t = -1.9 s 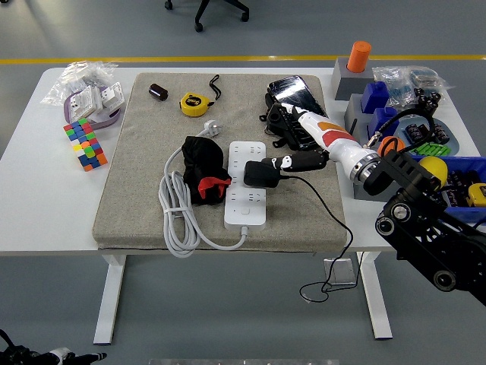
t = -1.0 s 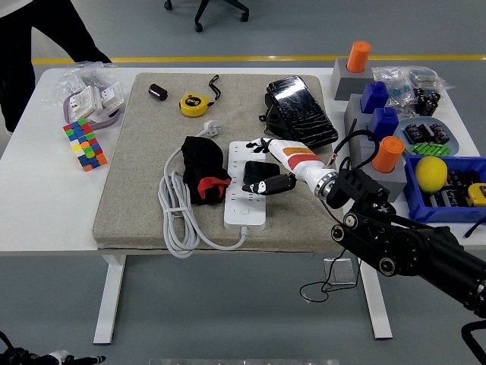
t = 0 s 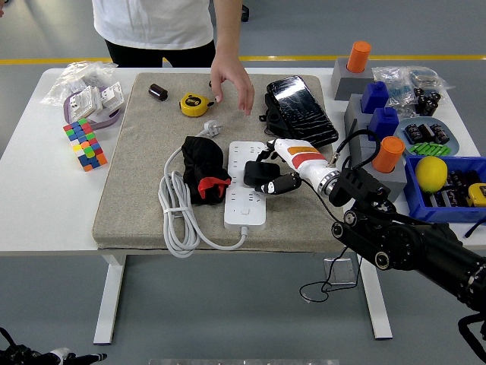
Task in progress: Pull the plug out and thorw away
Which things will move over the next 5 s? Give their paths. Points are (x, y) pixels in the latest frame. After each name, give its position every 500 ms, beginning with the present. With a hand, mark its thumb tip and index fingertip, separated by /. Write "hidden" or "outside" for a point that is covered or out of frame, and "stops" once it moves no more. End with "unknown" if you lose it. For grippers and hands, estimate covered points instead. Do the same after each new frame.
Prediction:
black power adapter plug: (261, 174) (261, 176) (261, 176) (260, 176) (257, 174) (255, 168) (266, 161) (283, 165) (286, 168) (298, 181) (301, 184)
right robot hand: (255, 189)/(257, 160) (256, 194)/(258, 162) (257, 194)/(257, 162) (257, 194)/(257, 163) (257, 189)/(259, 161) (256, 184)/(260, 156) (264, 176)/(271, 148) (280, 179)/(289, 152) (281, 179)/(289, 155) (271, 171)/(278, 141) (263, 189)/(265, 149)
human hand on the right: (219, 100)/(241, 109) (227, 152)/(264, 148) (227, 153)/(264, 148) (226, 153)/(264, 148) (227, 153)/(262, 148) (227, 154)/(262, 148) (227, 154)/(263, 149) (226, 154)/(265, 153) stops
human hand on the left: (2, 3)/(1, 15) outside outside outside outside outside outside outside outside (30, 3)/(25, 4) outside

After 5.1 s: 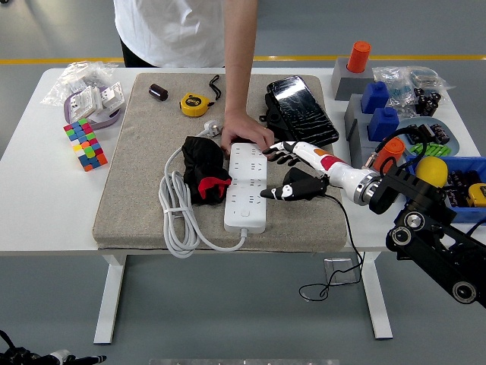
right robot hand: (261, 194)/(263, 152) (254, 214)/(237, 192) (246, 230)/(229, 216) (260, 225)/(244, 211) (260, 228)/(243, 212) (261, 227)/(243, 212) (254, 215)/(235, 200) (241, 176)/(222, 151) (266, 178)/(263, 137) (287, 148)/(293, 119) (301, 155)/(310, 122)
human hand on the right: (226, 154)/(266, 154) (226, 154)/(266, 154) (226, 154)/(266, 154) (226, 154)/(266, 154) (226, 154)/(265, 154) (226, 154)/(266, 154) (226, 154)/(266, 154) (226, 153)/(266, 154) (222, 118)/(254, 118) (219, 65)/(238, 67) outside
human hand on the left: outside outside outside outside (87, 36)/(69, 43) (81, 38)/(63, 43) (80, 36)/(62, 40) (81, 33)/(64, 36) (90, 14)/(74, 15) outside (102, 6)/(88, 11)

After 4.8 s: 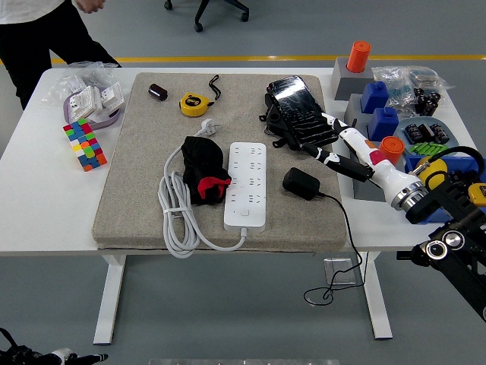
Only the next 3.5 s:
right robot hand: (303, 146)/(310, 113) (297, 169)/(310, 135) (300, 172)/(312, 142) (310, 165)/(319, 138) (315, 162)/(322, 137) (315, 163)/(322, 139) (313, 166)/(320, 141) (311, 168)/(319, 143)

